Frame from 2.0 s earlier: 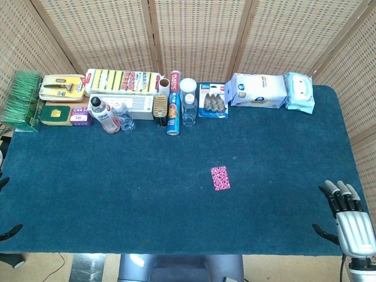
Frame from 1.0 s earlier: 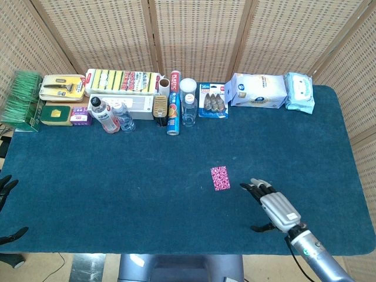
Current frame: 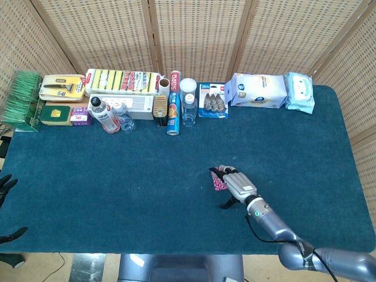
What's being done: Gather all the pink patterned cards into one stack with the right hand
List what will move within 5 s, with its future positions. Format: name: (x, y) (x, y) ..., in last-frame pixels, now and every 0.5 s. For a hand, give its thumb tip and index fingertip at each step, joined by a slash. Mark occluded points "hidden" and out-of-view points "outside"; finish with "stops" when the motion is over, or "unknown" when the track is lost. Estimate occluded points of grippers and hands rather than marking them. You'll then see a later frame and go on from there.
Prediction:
pink patterned card: (220, 178) (221, 178) (228, 175) (234, 170) (241, 166) (243, 166) (243, 166) stops
pink patterned card: hidden hidden (224, 177) (224, 178) (224, 179) (224, 179) (226, 179) (237, 181) (243, 187) (244, 193) (246, 193)
right robot hand: (220, 206)/(209, 169) (228, 207)/(217, 170) (233, 202)/(224, 166) (239, 197)/(231, 160) (240, 193)/(233, 157) (223, 204)/(214, 168) (226, 207)/(216, 171) (236, 210)/(226, 174) (243, 216)/(231, 180) (245, 224)/(231, 188) (247, 211)/(230, 179)

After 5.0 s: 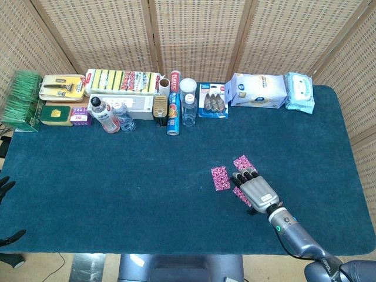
pink patterned card: (246, 193) (246, 193) (246, 194) (246, 194) (246, 194) (246, 194) (246, 194) (247, 189) (245, 179) (242, 170) (244, 168)
left robot hand: (26, 230)/(15, 182) (28, 230)/(18, 181) (29, 230)/(19, 182) (28, 230)/(18, 182) (28, 230)/(19, 182) (28, 230)/(19, 182) (29, 230)/(19, 182) (29, 230)/(20, 182) (30, 230)/(21, 182) (32, 227)/(23, 180) (33, 225)/(23, 178)
right robot hand: (247, 211)/(230, 179) (259, 203)/(241, 175) (255, 203)/(235, 178) (254, 203)/(235, 181) (254, 203)/(236, 183) (253, 203)/(236, 184) (254, 204)/(237, 184) (256, 199)/(237, 178) (255, 188)/(235, 166) (253, 179)/(233, 157) (255, 175)/(235, 152)

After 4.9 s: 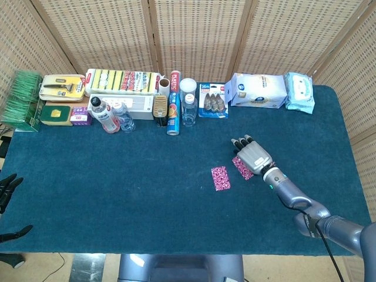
left robot hand: (33, 225)/(23, 178) (32, 226)/(22, 178) (32, 226)/(22, 179) (31, 226)/(21, 179) (31, 226)/(20, 179) (31, 227)/(21, 179) (30, 227)/(20, 179) (27, 228)/(17, 180) stops
right robot hand: (255, 175)/(234, 152) (256, 175)/(237, 153) (258, 175)/(240, 152) (258, 175)/(238, 151) (257, 175)/(238, 152) (249, 182)/(230, 156) (239, 189)/(221, 160) (229, 193)/(213, 163) (226, 194)/(212, 164) (225, 194)/(212, 164) (228, 193)/(214, 163)

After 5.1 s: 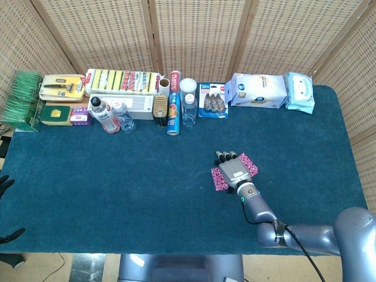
pink patterned card: (221, 179) (221, 179) (221, 179) (223, 181) (226, 180) (230, 175) (236, 167) (241, 163) (244, 164) stops
left robot hand: (25, 229)/(14, 180) (25, 229)/(15, 180) (25, 229)/(14, 180) (25, 229)/(14, 180) (26, 229)/(16, 180) (29, 228)/(19, 180) (32, 226)/(24, 178) (35, 225)/(25, 178) (35, 223)/(25, 176) (35, 223)/(25, 176) (33, 224)/(21, 177)
right robot hand: (229, 193)/(215, 163) (226, 193)/(213, 164) (225, 193)/(213, 166) (227, 194)/(215, 168) (230, 192)/(217, 167) (234, 186)/(221, 163) (241, 178)/(226, 155) (247, 173)/(232, 151) (251, 173)/(236, 152) (251, 174)/(237, 152) (254, 174)/(239, 152)

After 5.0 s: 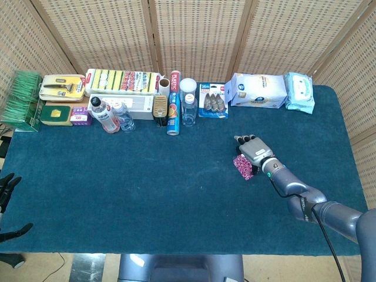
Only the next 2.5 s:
left robot hand: (33, 224)/(21, 177) (32, 224)/(20, 178) (31, 224)/(19, 178) (31, 224)/(19, 177) (28, 225)/(15, 179) (23, 228)/(10, 181)
right robot hand: (254, 174)/(239, 152) (253, 174)/(238, 152) (252, 175)/(236, 151) (250, 175)/(233, 150) (252, 175)/(235, 147) (256, 174)/(241, 142)

